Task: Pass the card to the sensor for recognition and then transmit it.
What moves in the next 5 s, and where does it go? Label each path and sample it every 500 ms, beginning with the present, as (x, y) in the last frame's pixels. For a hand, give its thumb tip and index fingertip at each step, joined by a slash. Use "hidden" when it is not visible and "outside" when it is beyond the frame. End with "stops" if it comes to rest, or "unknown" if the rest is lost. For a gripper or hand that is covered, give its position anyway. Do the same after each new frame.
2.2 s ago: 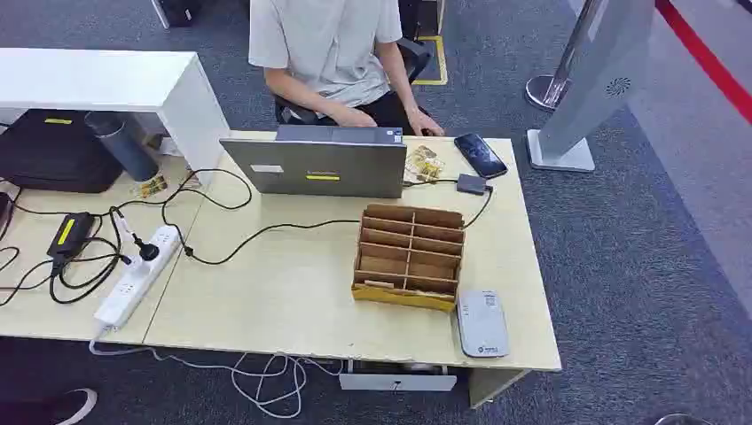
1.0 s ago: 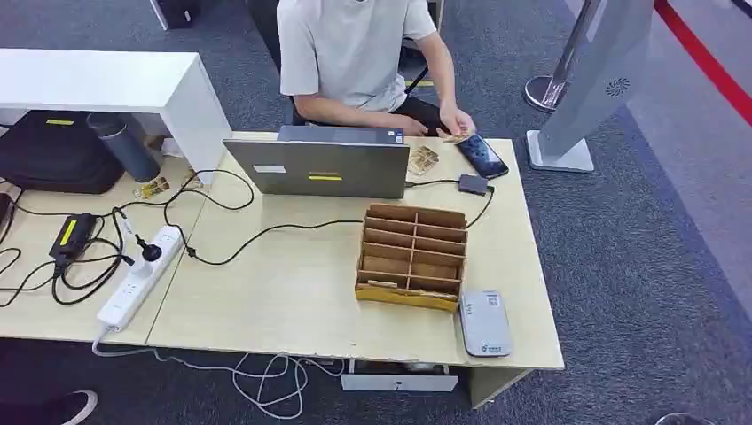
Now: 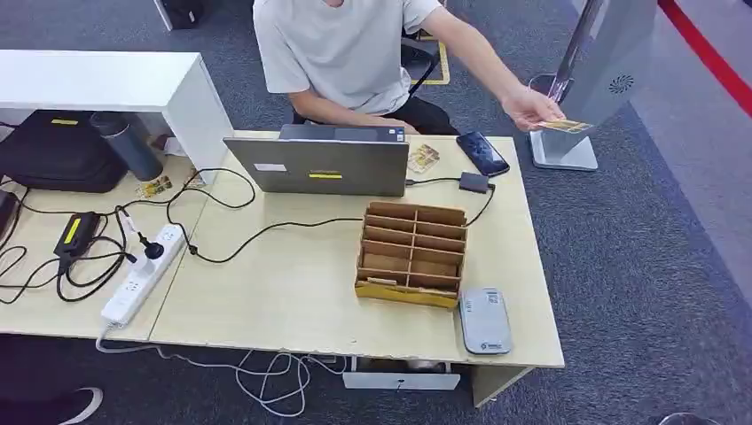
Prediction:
yellow printed card: (565, 126) (567, 125) (569, 125) (571, 124) (564, 138) (574, 193) (572, 261) (531, 292) (475, 305) (484, 285) (493, 264)
robot hand: outside outside outside (576, 134)/(573, 105) (566, 144)/(578, 120) (574, 199)/(586, 182) (572, 266)/(582, 253) (531, 297)/(536, 285) (475, 310)/(470, 299) (483, 290)/(483, 278) (492, 270)/(495, 257)
human hand on the right: (552, 120)/(556, 126) (555, 120)/(556, 126) (559, 121)/(557, 127) (562, 121)/(557, 128) (469, 104)/(458, 110) (374, 97)/(362, 109) (332, 97)/(322, 114) (324, 94)/(316, 111) (314, 88)/(308, 107) (333, 81)/(328, 98) (352, 75)/(349, 89)
human hand on the left: (408, 126)/(416, 133) (409, 126)/(416, 133) (409, 126)/(417, 133) (410, 126)/(417, 133) (410, 126)/(418, 133) (411, 126)/(420, 133) (401, 123)/(410, 131) (391, 120)/(399, 128) (388, 117)/(392, 127) (379, 118)/(384, 127) (369, 119)/(375, 127)

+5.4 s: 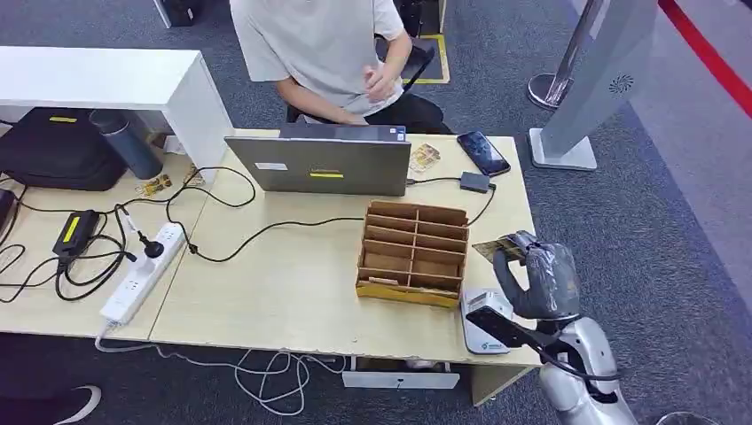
yellow printed card: (501, 248) (495, 125) (490, 97) (439, 140) (423, 156) stops
robot hand: (499, 254)/(505, 239) (494, 133)/(493, 117) (492, 107)/(492, 85) (470, 151)/(480, 88) (476, 218)/(489, 149) (487, 292)/(503, 231) (458, 327)/(459, 266) (436, 336)/(433, 275) (428, 331)/(428, 270) (436, 325)/(439, 264) (437, 318)/(442, 257)
human hand on the right: (368, 69)/(365, 82) (465, 117)/(468, 145) (487, 99)/(487, 115) (443, 132)/(446, 139) (413, 149)/(423, 158) (416, 151)/(432, 162) stops

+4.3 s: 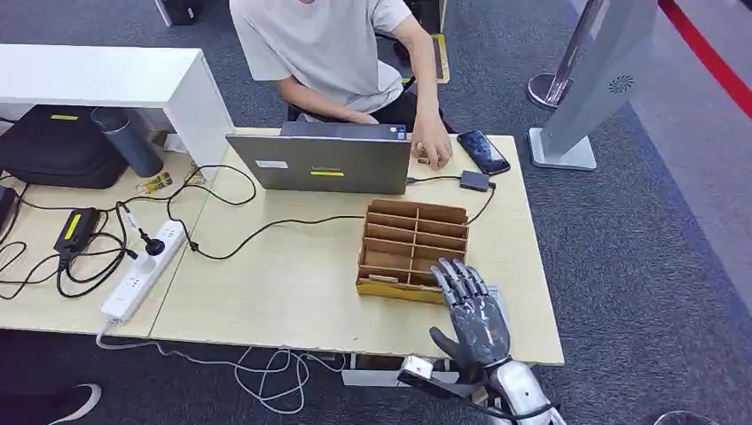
yellow hotel card: (432, 292) (432, 292) (432, 292) (432, 292) (434, 292) (437, 292) (440, 292) (442, 275) (444, 247) (447, 218) (480, 136)
robot hand: (432, 330)/(434, 269) (442, 318)/(447, 257) (431, 317)/(436, 256) (424, 309)/(430, 247) (426, 302)/(432, 249) (433, 300)/(438, 263) (440, 297)/(443, 276) (446, 279)/(449, 263) (450, 250)/(455, 233) (455, 222)/(461, 202) (486, 142)/(492, 123)
human hand on the right: (415, 154)/(435, 166) (415, 154)/(434, 166) (415, 154)/(432, 165) (415, 154)/(431, 164) (415, 154)/(431, 164) (415, 154)/(431, 164) (415, 154)/(430, 164) (415, 155)/(431, 165) (414, 157)/(434, 167) (414, 158)/(436, 168) (460, 112)/(469, 124)

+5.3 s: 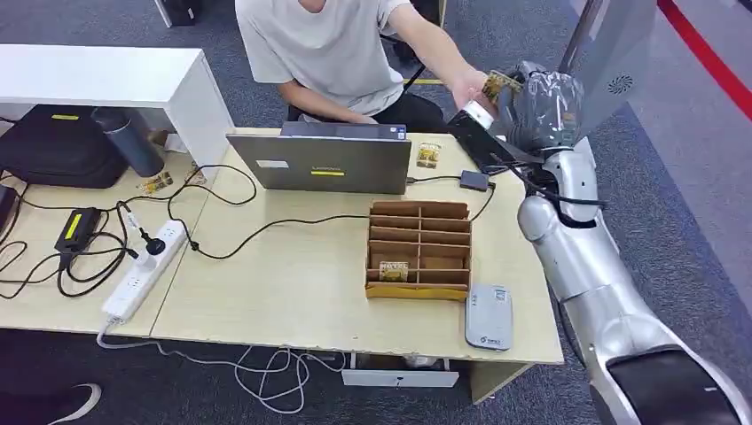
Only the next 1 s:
yellow hotel card: (501, 87) (428, 140) (430, 150)
robot hand: (504, 94)/(511, 75) (492, 163)/(519, 81) (518, 204)/(552, 136)
human hand on the right: (488, 83)/(489, 97) (422, 126)/(432, 136) (417, 148)/(444, 153)

